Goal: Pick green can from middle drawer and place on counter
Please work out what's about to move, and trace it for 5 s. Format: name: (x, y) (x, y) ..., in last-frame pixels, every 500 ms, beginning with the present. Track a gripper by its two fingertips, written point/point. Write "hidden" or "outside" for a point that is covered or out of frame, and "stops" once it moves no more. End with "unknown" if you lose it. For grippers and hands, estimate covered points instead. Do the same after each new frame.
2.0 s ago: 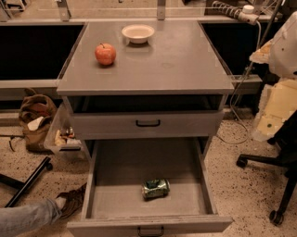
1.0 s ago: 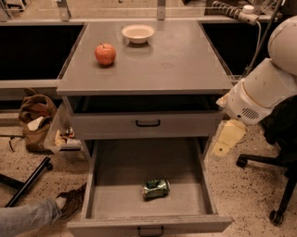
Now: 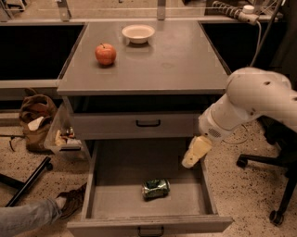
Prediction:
robot gripper: (185, 165)/(200, 123) (176, 166)/(191, 127) (168, 179)/(181, 144) (156, 200)/(167, 168) (147, 212)/(157, 177) (140, 206)/(152, 173) (141, 202)/(154, 170) (145, 199)/(157, 167) (145, 199)/(156, 168) (146, 202)/(157, 171) (148, 205)/(159, 173)

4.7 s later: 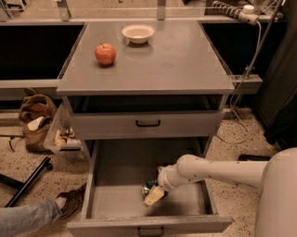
green can: (156, 189) (156, 189) (156, 189) (155, 189) (152, 189) (153, 172) (154, 155) (156, 146) (162, 117) (168, 86) (169, 81)
robot gripper: (146, 204)/(157, 172) (150, 205)/(160, 174) (151, 206)/(160, 175) (152, 201)/(159, 178) (153, 195)/(157, 182) (155, 178)/(159, 165) (157, 162)/(161, 148) (159, 152)/(164, 138) (166, 124)/(170, 109) (171, 94)/(177, 78) (172, 88)/(177, 72)

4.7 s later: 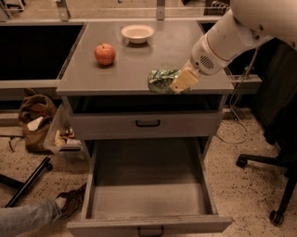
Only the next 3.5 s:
green can: (169, 82) (169, 81) (170, 73) (173, 62) (171, 64) (168, 70) stops
robot gripper: (173, 89)/(178, 73) (172, 87)/(177, 72) (173, 80)/(178, 65) (174, 69)/(179, 55) (172, 71)/(177, 57) (169, 76)/(174, 63) stops

